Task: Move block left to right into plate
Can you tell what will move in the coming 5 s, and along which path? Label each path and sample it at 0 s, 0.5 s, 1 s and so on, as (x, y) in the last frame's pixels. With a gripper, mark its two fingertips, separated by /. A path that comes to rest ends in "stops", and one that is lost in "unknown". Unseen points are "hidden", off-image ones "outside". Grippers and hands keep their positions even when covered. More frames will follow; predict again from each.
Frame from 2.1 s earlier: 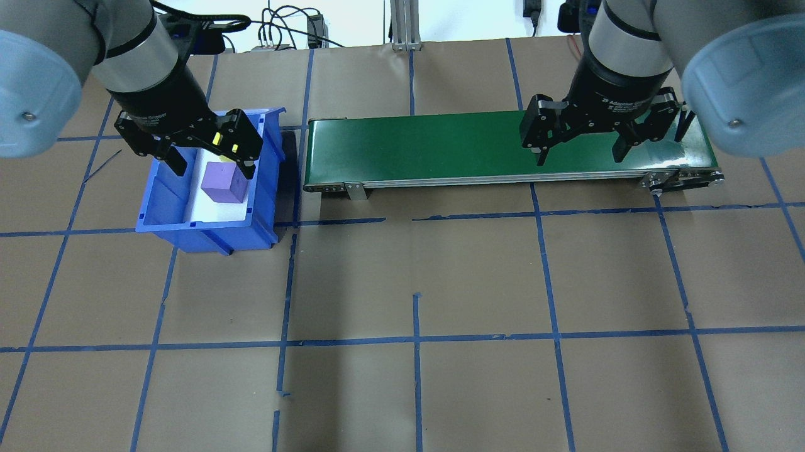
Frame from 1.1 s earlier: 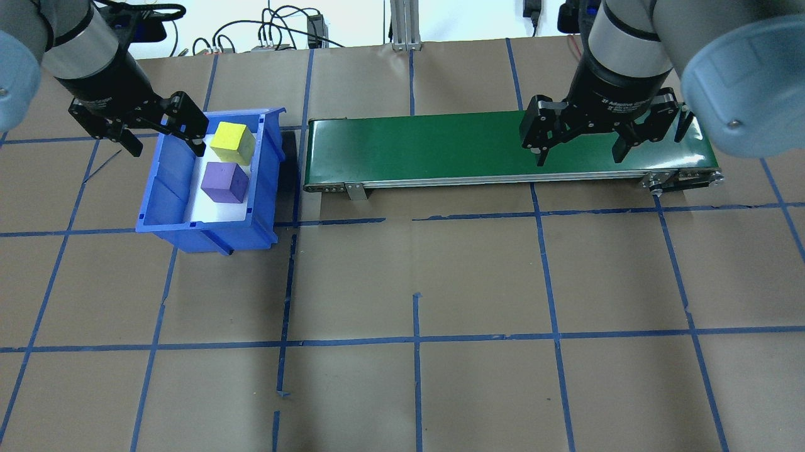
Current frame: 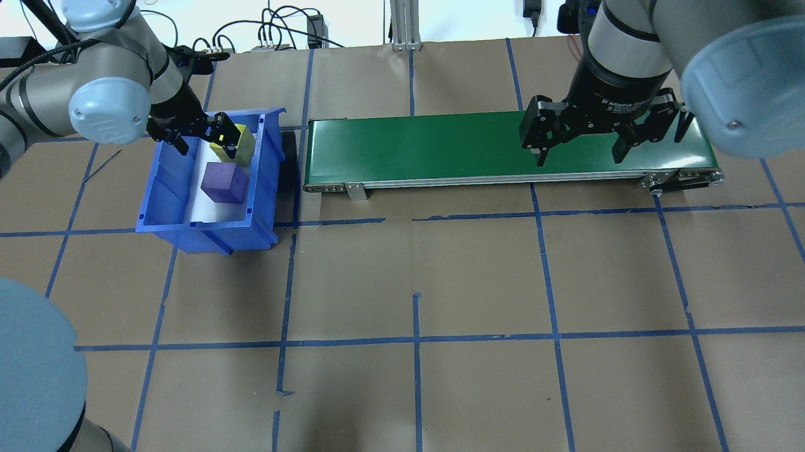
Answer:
purple block: (224, 182) (224, 182) (224, 182) (218, 174) (207, 135) (244, 108) (322, 124) (347, 136) (359, 143) (374, 142) (390, 142)
left gripper: (184, 152)/(233, 154) (193, 163)/(239, 165) (198, 170)/(241, 174) (196, 166)/(235, 172) (183, 126)/(223, 135) (219, 98)/(262, 107) (298, 114)/(337, 123) (309, 117)/(351, 126) (300, 111)/(348, 119) (220, 96)/(271, 103) (190, 117)/(239, 121)

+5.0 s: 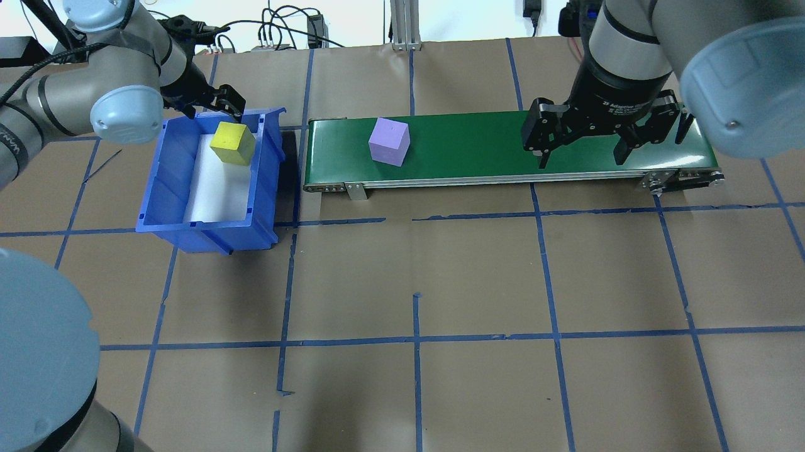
purple block: (389, 142) (405, 141) (421, 140) (438, 139) (455, 139) (472, 138) (488, 137) (505, 137) (521, 136) (538, 136) (547, 135)
yellow block: (233, 143) (233, 143) (233, 143) (231, 143) (220, 127) (223, 98) (280, 92) (315, 121) (332, 138) (334, 142) (343, 141)
left gripper: (190, 116)/(239, 119) (196, 134)/(239, 139) (197, 137)/(240, 143) (201, 138)/(240, 146) (195, 122)/(231, 131) (198, 93)/(237, 102) (255, 85)/(295, 93) (292, 115)/(329, 123) (309, 132)/(345, 139) (304, 127)/(345, 132) (278, 124)/(329, 129)
right gripper: (542, 167)/(619, 163) (542, 167)/(619, 163) (542, 167)/(618, 163) (541, 167)/(618, 163) (541, 166)/(618, 162) (549, 159)/(625, 156) (570, 137)/(645, 139) (637, 102)/(705, 108) (655, 111)/(707, 117) (651, 131)/(693, 139) (646, 134)/(687, 142)

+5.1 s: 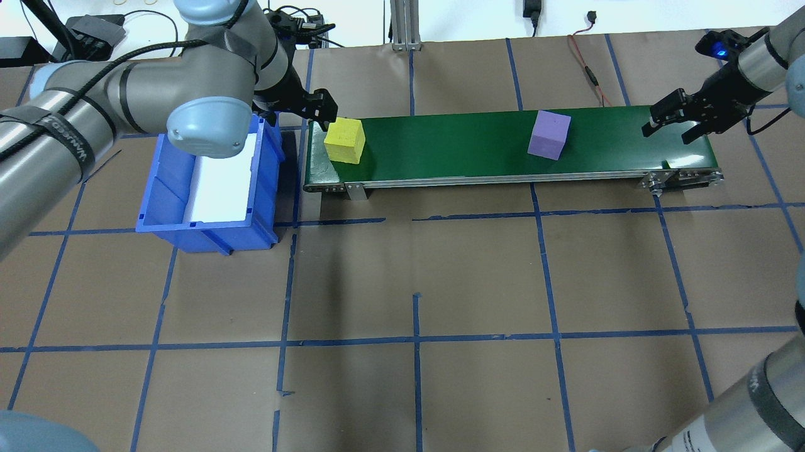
purple block: (548, 134) (575, 133) (592, 133) (610, 132) (627, 132) (637, 132) (644, 132) (705, 125) (770, 146) hidden hidden
yellow block: (345, 141) (370, 138) (386, 138) (403, 137) (422, 137) (438, 136) (454, 136) (470, 135) (481, 134) (497, 133) (520, 133)
left gripper: (273, 123)/(326, 128) (155, 152)/(222, 150) (142, 165)/(211, 159) stops
right gripper: (645, 134)/(686, 142) (644, 130)/(684, 138) (640, 126)/(682, 137) (626, 122)/(667, 136) (613, 121)/(657, 134) (616, 127)/(659, 134) (626, 133)/(666, 133) (684, 129)/(728, 123) (749, 149)/(790, 139) outside outside

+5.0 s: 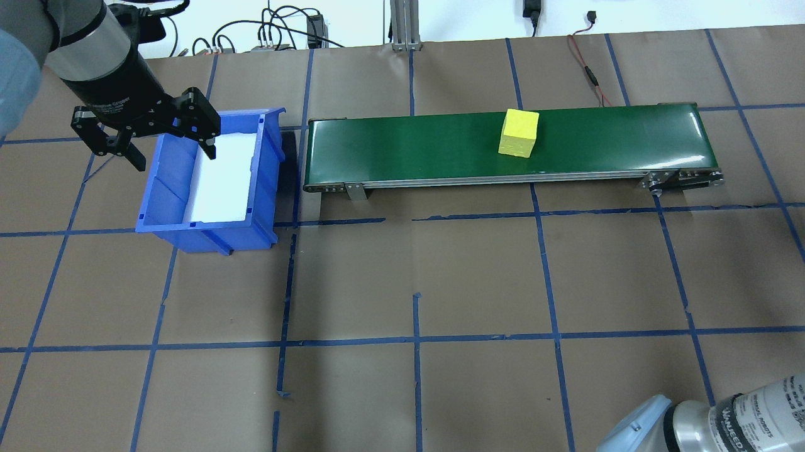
yellow block: (518, 133) (535, 132) (552, 131) (569, 130) (586, 130) (602, 129) (619, 128) (628, 128) (648, 129) (689, 128) hidden
right gripper: outside outside outside outside (653, 105)/(701, 113) (629, 102)/(677, 112) (608, 108)/(656, 118) (604, 120)/(652, 122) (627, 130)/(673, 124) (668, 131)/(714, 121) outside

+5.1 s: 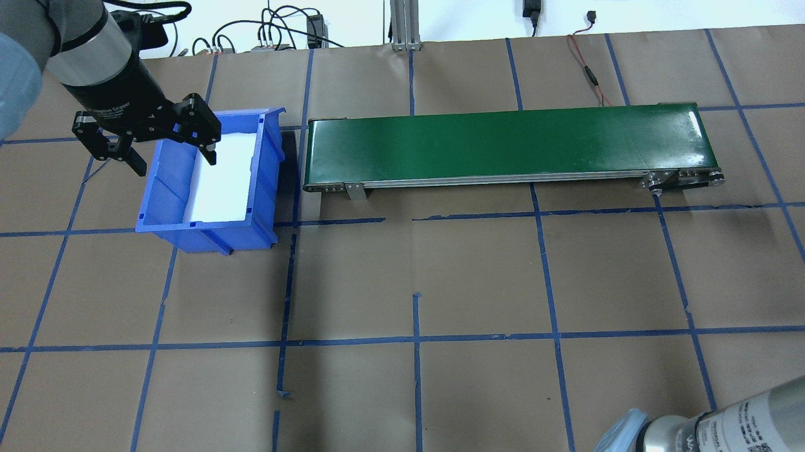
right gripper: outside outside outside outside outside outside outside (753, 159)/(804, 157) (577, 141)/(657, 144) (521, 137)/(600, 142) (515, 138)/(593, 143)

